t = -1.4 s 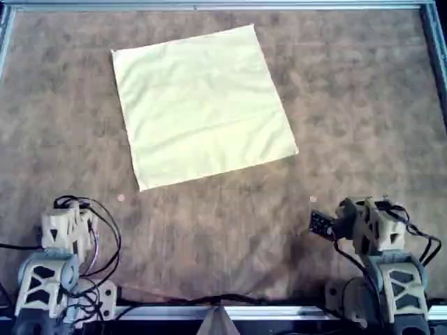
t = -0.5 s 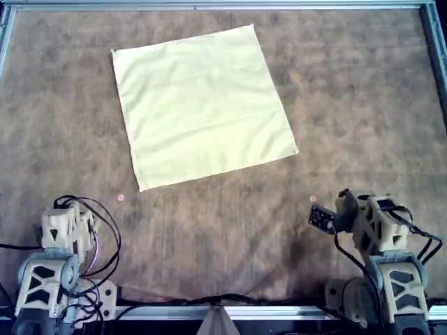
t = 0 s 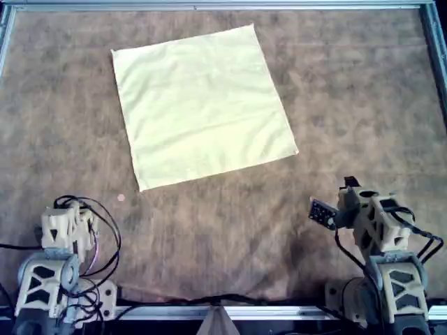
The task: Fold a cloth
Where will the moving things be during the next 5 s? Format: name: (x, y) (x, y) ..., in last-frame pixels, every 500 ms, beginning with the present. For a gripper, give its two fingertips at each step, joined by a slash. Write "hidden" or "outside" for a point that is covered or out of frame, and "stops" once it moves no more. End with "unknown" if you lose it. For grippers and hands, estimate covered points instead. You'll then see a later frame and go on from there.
left gripper: (81, 218)/(84, 218) (96, 204)/(101, 206) (110, 191)/(118, 193) (129, 187)/(138, 193) (141, 182)/(149, 190) (144, 176)/(150, 182) (145, 174)/(149, 177) (145, 173)/(148, 175) (145, 172)/(148, 174) (145, 171)/(148, 173) (135, 165)/(138, 167)
right gripper: (342, 188)/(349, 178) (329, 182)/(337, 174) (315, 176)/(324, 169) (302, 162)/(314, 152) (296, 153)/(309, 142) (291, 151)/(302, 143) (286, 148)/(291, 144) (286, 144)/(288, 143) (286, 144)/(288, 143) (286, 144)/(288, 143) (293, 155)/(296, 153)

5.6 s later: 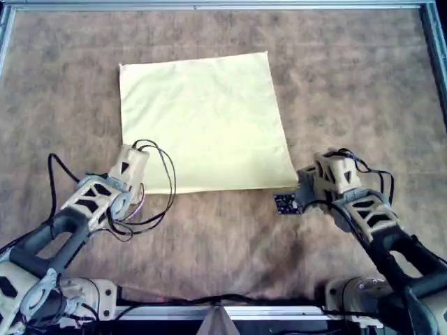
pale yellow cloth: (205, 126) (205, 126) (204, 121) (198, 103) (199, 96) (196, 94) stops
left gripper: (126, 188)/(129, 190) (126, 188)/(129, 190) (130, 151)/(133, 153) (119, 107)/(122, 107) (124, 87)/(127, 87) (117, 84)/(120, 84) (116, 82)/(122, 82) (112, 79)/(123, 80) (83, 68)/(97, 68) (19, 75)/(32, 76) (18, 163)/(42, 177)
right gripper: (302, 183)/(305, 181) (302, 181)/(305, 179) (295, 151)/(298, 150) (278, 104)/(281, 103) (270, 78)/(272, 76) (272, 76)/(275, 74) (276, 75)/(281, 70) (295, 66)/(300, 60) (318, 64)/(325, 55) (353, 135)/(362, 118) (346, 173)/(353, 159)

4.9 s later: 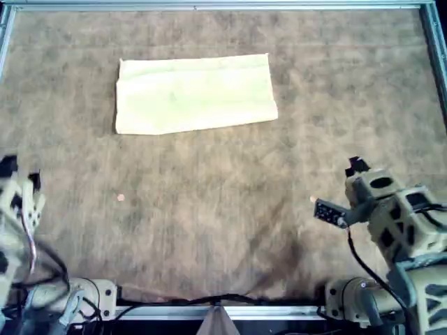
pale yellow cloth: (196, 94) (196, 94) (196, 94) (196, 94) (196, 94) (196, 94) (196, 94) (196, 94) (196, 93) (196, 93) (199, 105)
left gripper: (10, 158)/(36, 174) (50, 182)/(66, 187) (84, 196)/(92, 192) (95, 170)/(105, 169) (105, 144)/(117, 147) (113, 128)/(126, 131) (117, 125)/(129, 127) (120, 120)/(129, 122) (123, 115)/(127, 116) (124, 114)/(126, 115) (125, 127)/(128, 127)
right gripper: (348, 171)/(355, 158) (337, 179)/(343, 166) (324, 181)/(330, 169) (303, 161)/(311, 149) (282, 141)/(292, 129) (269, 123)/(281, 113) (266, 116)/(274, 109) (265, 114)/(270, 111) (264, 110)/(267, 108) (262, 106)/(265, 104) (270, 123)/(273, 121)

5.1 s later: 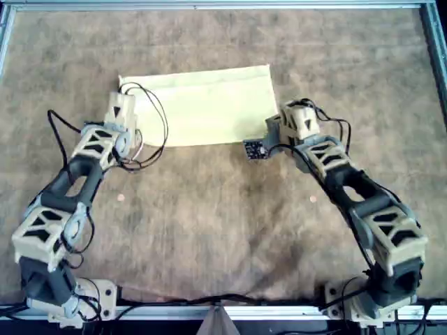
pale yellow cloth: (200, 108) (209, 122) (214, 135) (218, 148) (221, 157) stops
left gripper: (126, 130)/(129, 131) (130, 139)/(133, 140) (129, 152)/(133, 154) (125, 166)/(132, 169) (119, 170)/(129, 172) (102, 160)/(113, 157) (93, 168)/(101, 165) (97, 182)/(104, 180) stops
right gripper: (272, 127)/(275, 126) (286, 142)/(288, 141) (294, 154)/(297, 152) (301, 166)/(305, 163) (304, 179)/(312, 172) (310, 179)/(316, 166) (330, 173)/(336, 161) (330, 179)/(335, 167) (318, 189)/(326, 177) (309, 190)/(319, 178) (297, 182)/(310, 170)

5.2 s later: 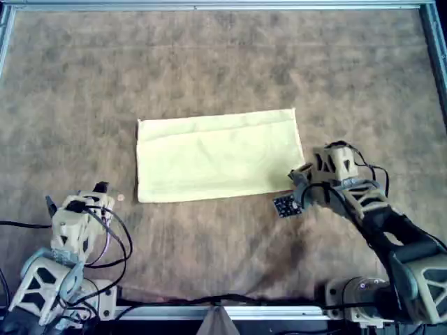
pale yellow cloth: (221, 157) (221, 157) (212, 156) (204, 155) (189, 154) (178, 158) (177, 158) stops
left gripper: (98, 185)/(105, 183) (98, 185)/(105, 183) (98, 185)/(105, 183) (98, 185)/(105, 183) (98, 185)/(105, 183) (98, 185)/(105, 183) (99, 188)/(106, 186) (100, 191)/(107, 189) (100, 193)/(107, 191) stops
right gripper: (291, 178)/(305, 167) (295, 173)/(300, 168) (272, 161)/(276, 157) (250, 149)/(253, 147) (201, 155)/(203, 153) (159, 177)/(161, 174) (154, 178)/(155, 172) (150, 179)/(149, 169) (187, 178)/(188, 166) (252, 176)/(257, 163) (310, 173)/(317, 161)

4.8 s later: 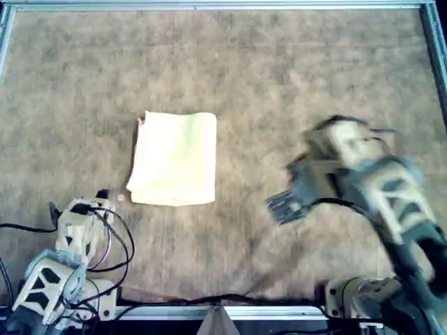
left gripper: (100, 193)/(107, 191) (101, 200)/(108, 198) (85, 204)/(91, 203) (81, 205)/(86, 205) (85, 214)/(88, 214) (85, 218)/(88, 218) stops
right gripper: (291, 174)/(299, 162) (338, 170)/(344, 159) (337, 182)/(344, 174) (333, 188)/(339, 183) (344, 186)/(350, 181) (342, 205)/(345, 203) stops

